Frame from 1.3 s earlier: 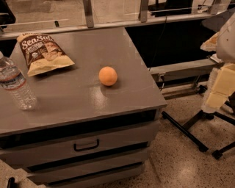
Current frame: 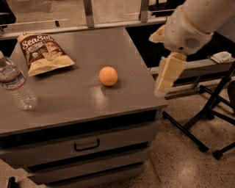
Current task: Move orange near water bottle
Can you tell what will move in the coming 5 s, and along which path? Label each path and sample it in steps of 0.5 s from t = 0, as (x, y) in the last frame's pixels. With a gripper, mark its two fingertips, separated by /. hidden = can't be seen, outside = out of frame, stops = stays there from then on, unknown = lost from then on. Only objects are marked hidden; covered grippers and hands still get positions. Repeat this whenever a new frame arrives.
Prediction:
orange: (108, 76) (108, 76) (108, 76) (108, 76) (108, 76) (108, 76) (108, 76) (108, 78) (109, 75) (96, 70) (79, 70)
robot gripper: (159, 94)/(150, 39) (133, 89)/(122, 39) (113, 88)/(103, 43) (110, 91)/(101, 48) (111, 94)/(103, 52) (111, 95)/(103, 55) (109, 95)/(103, 58) (106, 91)/(102, 68) (106, 87)/(103, 69) (94, 81)/(90, 63) (77, 82)/(73, 62)

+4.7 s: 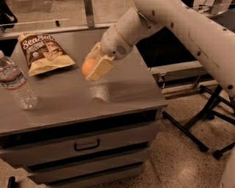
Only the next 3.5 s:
orange: (91, 68) (74, 74) (59, 85) (56, 89) (51, 90) (51, 92) stops
robot gripper: (90, 80)/(85, 61) (73, 86)/(68, 66) (59, 97)/(51, 76) (56, 101)/(48, 80) (51, 101)/(44, 80) (53, 103)/(41, 70) (62, 98)/(49, 62) (71, 93)/(59, 56)

